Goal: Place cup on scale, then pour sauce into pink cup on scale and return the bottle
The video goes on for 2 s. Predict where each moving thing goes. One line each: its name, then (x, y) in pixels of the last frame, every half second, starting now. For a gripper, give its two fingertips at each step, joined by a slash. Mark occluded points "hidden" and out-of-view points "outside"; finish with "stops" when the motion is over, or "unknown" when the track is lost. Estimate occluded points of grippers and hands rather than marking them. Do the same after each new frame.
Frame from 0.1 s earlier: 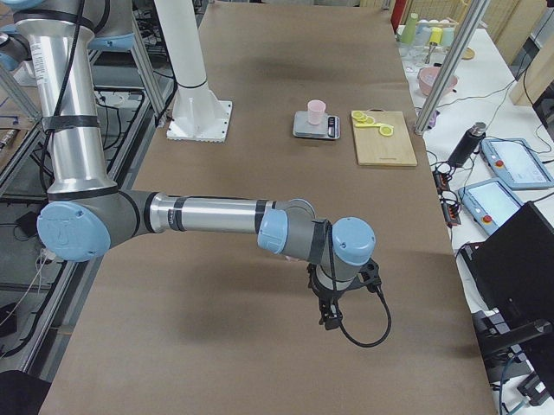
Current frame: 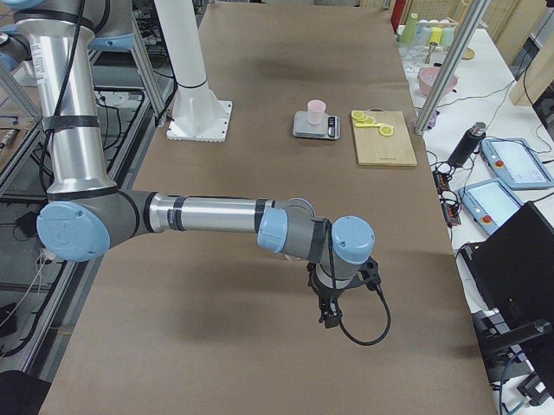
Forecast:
robot's right gripper: (312, 286)/(323, 319) (314, 283)/(326, 315) (314, 281)/(326, 313) (314, 276)/(328, 307) (313, 273)/(326, 303)

